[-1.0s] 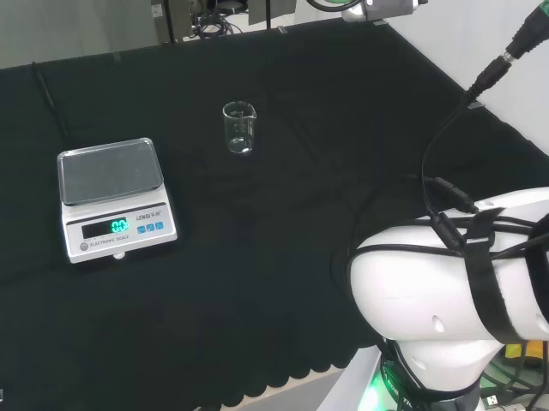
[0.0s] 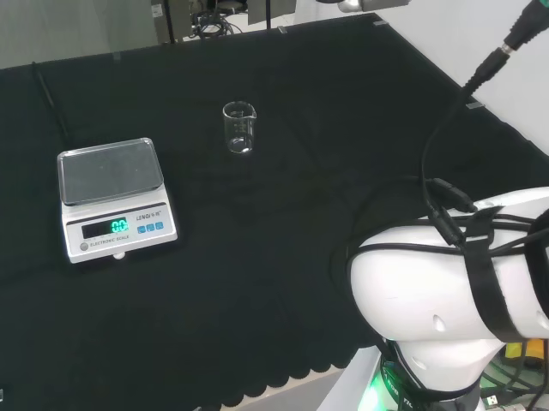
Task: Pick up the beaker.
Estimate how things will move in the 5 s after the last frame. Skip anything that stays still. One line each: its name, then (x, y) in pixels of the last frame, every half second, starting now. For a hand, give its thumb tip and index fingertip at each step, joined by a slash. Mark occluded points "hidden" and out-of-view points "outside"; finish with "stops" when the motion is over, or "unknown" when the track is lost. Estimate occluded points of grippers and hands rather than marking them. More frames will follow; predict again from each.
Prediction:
five-fingered robot hand: outside outside (228, 34)/(289, 46) (224, 58)/(280, 67) (219, 82)/(271, 88) (214, 104)/(263, 108) (214, 118)/(261, 119) (213, 125)/(257, 125) (217, 134)/(258, 129) (220, 141)/(257, 134) (225, 145)/(255, 139)

